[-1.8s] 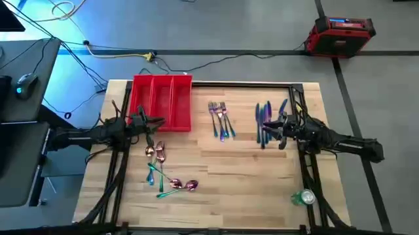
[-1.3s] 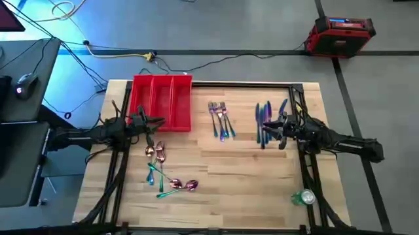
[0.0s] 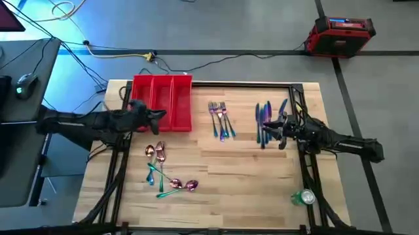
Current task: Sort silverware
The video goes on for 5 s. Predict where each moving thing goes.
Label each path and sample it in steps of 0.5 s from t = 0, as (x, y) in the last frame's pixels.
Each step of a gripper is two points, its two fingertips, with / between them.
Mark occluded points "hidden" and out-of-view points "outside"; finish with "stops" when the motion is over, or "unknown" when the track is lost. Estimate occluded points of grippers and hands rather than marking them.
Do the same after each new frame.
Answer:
blue-handled spoon: (151, 166) (151, 166) (151, 166) (151, 166) (151, 161) (151, 139) (147, 117) (142, 102) (145, 101) (146, 105) (147, 109)
left gripper: (166, 111)/(166, 114) (164, 138)/(159, 145) (160, 157)/(151, 161) (155, 163)/(146, 163) (153, 159)/(148, 159) (153, 139)/(149, 140) (149, 116)/(146, 117) (145, 97)/(141, 97) (148, 97)/(143, 97) (151, 102)/(144, 102) (155, 106)/(146, 107)

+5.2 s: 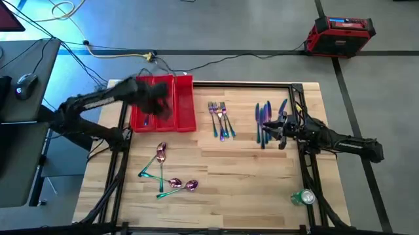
teal-handled spoon: (153, 159) (153, 159) (153, 159) (152, 160) (150, 149) (147, 129) (145, 109) (148, 107) (151, 110) (155, 112) (155, 112)
left gripper: (156, 108)/(146, 109) (158, 145)/(148, 143) (157, 162)/(148, 157) (154, 162)/(149, 159) (151, 149)/(148, 148) (149, 129)/(146, 128) (147, 108)/(143, 108) (151, 111)/(146, 110) (157, 120)/(150, 119) (162, 131)/(153, 130) (165, 154)/(155, 152)
right gripper: (263, 124)/(263, 128) (263, 124)/(263, 128) (263, 124)/(263, 128) (263, 124)/(263, 128) (263, 124)/(263, 128) (263, 124)/(263, 128) (263, 124)/(263, 128) (264, 123)/(264, 127) (264, 121)/(264, 125) (262, 123)/(262, 128) (248, 140)/(248, 145)

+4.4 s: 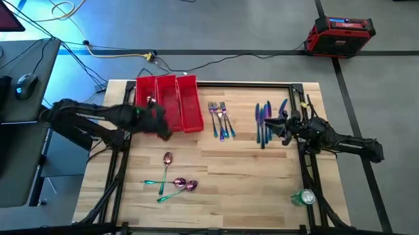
green-handled spoon: (165, 173) (165, 173) (165, 173) (164, 172) (163, 171) (160, 167) hidden (152, 108) (152, 109) stops
green-handled spoon: (166, 182) (166, 182) (166, 182) (165, 182) (164, 183) (164, 187) (166, 193) stops
left gripper: (161, 127)/(153, 125) (164, 149)/(155, 148) (167, 172)/(157, 170) (166, 172)/(158, 170) (165, 171)/(160, 170) (162, 166)/(158, 165) (159, 127)/(155, 125) (154, 106)/(150, 105) (160, 131)/(155, 129) (167, 156)/(159, 153) (172, 177)/(163, 173)
right gripper: (264, 120)/(264, 124) (250, 137)/(251, 142) (236, 153)/(238, 159) (230, 159)/(231, 164) (223, 164)/(225, 169) (219, 166)/(221, 172) stops

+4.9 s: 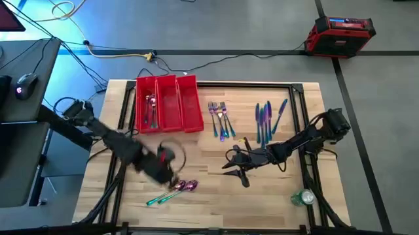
green-handled spoon: (166, 193) (166, 193) (166, 192) (166, 192) (165, 165) (164, 138) (158, 102) (153, 100) (149, 105) (148, 108) (149, 110)
left gripper: (172, 176)/(163, 172) (170, 182)/(162, 178) (168, 189)/(162, 184) (166, 196)/(161, 191) (165, 169)/(161, 165) (164, 142)/(160, 139) (159, 107)/(155, 106) (154, 102)/(150, 101) (152, 104)/(146, 103) (159, 126)/(152, 123) (168, 153)/(160, 148)

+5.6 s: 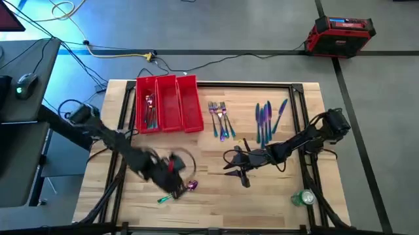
green-handled spoon: (179, 192) (179, 192) (179, 192) (179, 192) (178, 184) (175, 145) (164, 102) (147, 99) (148, 104) (149, 108) (149, 110)
left gripper: (179, 185)/(171, 178) (178, 191)/(172, 184) (178, 196)/(172, 189) (177, 196)/(172, 190) (176, 187)/(173, 184) (174, 149)/(171, 147) (164, 107)/(160, 105) (150, 102)/(145, 102) (152, 101)/(145, 100) (154, 99)/(145, 99) (155, 110)/(146, 108)
right gripper: (223, 168)/(224, 174) (223, 168)/(224, 174) (223, 169)/(224, 174) (223, 169)/(224, 174) (223, 169)/(225, 175) (223, 169)/(225, 175) (224, 169)/(225, 175) (225, 170)/(225, 175) (225, 169)/(225, 175) (225, 169)/(225, 174) (220, 148)/(220, 154)

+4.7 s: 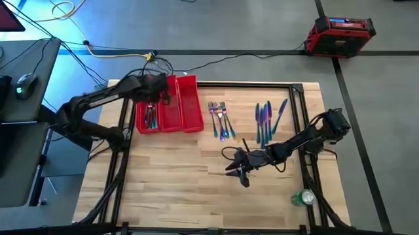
purple-handled fork: (221, 125) (221, 125) (221, 125) (220, 124) (221, 125) (225, 127) (228, 129) stops
teal-handled fork: (225, 121) (225, 121) (225, 121) hidden hidden hidden (227, 125) (223, 124) (215, 124) stops
teal-handled fork: (228, 119) (228, 119) (228, 119) (226, 119) (227, 121) (229, 123) (231, 125) (229, 125) (214, 125) (196, 129) (194, 134)
left gripper: (155, 99)/(145, 98) (156, 117)/(146, 115) (154, 125)/(145, 120) (153, 124)/(144, 119) (153, 124)/(144, 119) (154, 124)/(144, 119) (154, 125)/(145, 119) (156, 126)/(147, 120) (169, 131)/(162, 126) (187, 137)/(183, 130) (194, 138)/(192, 128)
right gripper: (225, 169)/(225, 174) (217, 135)/(217, 141) (214, 120)/(216, 127) (214, 121)/(218, 128) (215, 122)/(219, 128) (217, 121)/(221, 127) (219, 121)/(223, 126) (220, 121)/(222, 125) (208, 122)/(209, 125) (192, 128)/(193, 131) (194, 133)/(196, 136)

